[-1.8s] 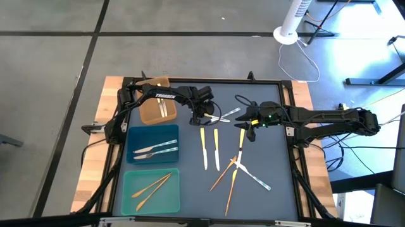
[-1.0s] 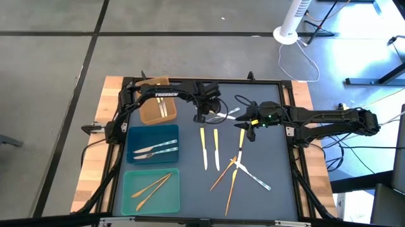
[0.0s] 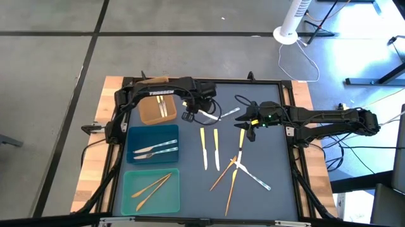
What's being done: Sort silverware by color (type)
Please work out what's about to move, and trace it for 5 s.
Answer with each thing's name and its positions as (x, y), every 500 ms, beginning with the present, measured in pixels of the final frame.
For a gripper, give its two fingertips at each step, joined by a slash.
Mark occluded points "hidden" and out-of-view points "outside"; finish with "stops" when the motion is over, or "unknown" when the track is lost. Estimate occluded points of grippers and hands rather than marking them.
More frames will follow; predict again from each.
yellow-handled knife: (202, 112) (188, 101) (172, 91) (163, 86) (154, 94) (145, 102) (151, 102) (153, 102) stops
robot's left gripper: (197, 108)/(196, 110) (183, 97)/(182, 99) (166, 89)/(165, 91) (158, 84)/(158, 87) (142, 95)/(141, 97) (141, 99)/(139, 101) (148, 94)/(147, 96) (148, 95)/(147, 97) (152, 94)/(151, 97) stops

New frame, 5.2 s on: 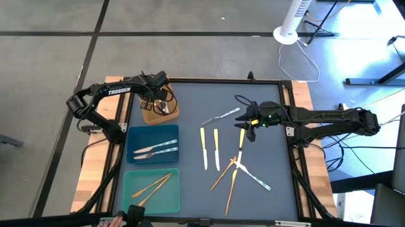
robot's left gripper: (154, 92)/(152, 96) (156, 88)/(155, 93) (166, 99)/(166, 105) (171, 113)/(171, 118) (184, 119)/(185, 124) (197, 126)/(198, 132) (209, 136)/(209, 142) (223, 148)/(224, 154) (229, 161)/(230, 167) (222, 178)/(223, 183) (217, 178)/(218, 183)

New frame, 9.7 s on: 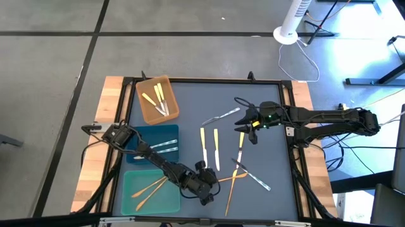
slim orange knife: (227, 179) (227, 179) (227, 179) (227, 179) (227, 179) (228, 180) (226, 180) (223, 179) (216, 181) (202, 186) (185, 192)
robot's left gripper: (217, 181)/(217, 182) (222, 176)/(223, 181) (219, 177)/(219, 184) (218, 179)/(219, 186) (218, 179)/(218, 183) (217, 180)/(218, 181) (217, 180)/(217, 180) (215, 180)/(215, 181) (206, 180)/(206, 181) (190, 186)/(190, 187) (172, 194)/(172, 195)

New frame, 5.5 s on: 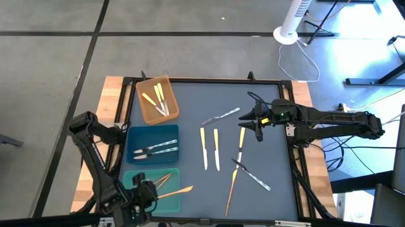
slim orange knife: (170, 194) (156, 196) (155, 192) (153, 188) (153, 190) stops
robot's left gripper: (158, 197)/(158, 198) (146, 200)/(146, 201) (146, 195)/(146, 196) (142, 192)/(143, 194) (139, 192)/(142, 196) (139, 192)/(142, 196) (145, 195)/(148, 200) (168, 185)/(170, 191) (188, 169)/(189, 175) (201, 152)/(202, 158) (208, 139)/(209, 145)
robot's right gripper: (239, 124)/(239, 119) (239, 124)/(239, 119) (239, 124)/(239, 119) (239, 124)/(239, 120) (239, 124)/(239, 120) (239, 124)/(239, 120) (239, 125)/(239, 120) (239, 125)/(239, 120) (243, 128)/(242, 122) (249, 144)/(248, 139) (253, 162)/(252, 157)

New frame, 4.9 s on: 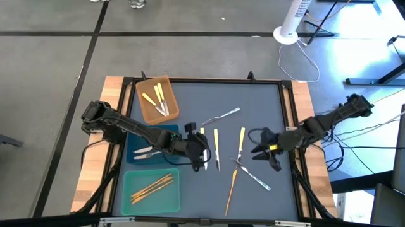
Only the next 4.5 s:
silver knife with pale patterned handle: (251, 175) (251, 175) (251, 175) (251, 175) (251, 175) (251, 175) (250, 175) (250, 175) (247, 175) (241, 171)
robot's right gripper: (252, 158)/(252, 153) (257, 174)/(258, 169) (259, 181)/(261, 176) (257, 182)/(259, 177) (256, 182)/(258, 177) (255, 182)/(258, 177) (256, 181)/(258, 178) (257, 179)/(257, 179) (256, 179)/(256, 179) (246, 176)/(246, 176)

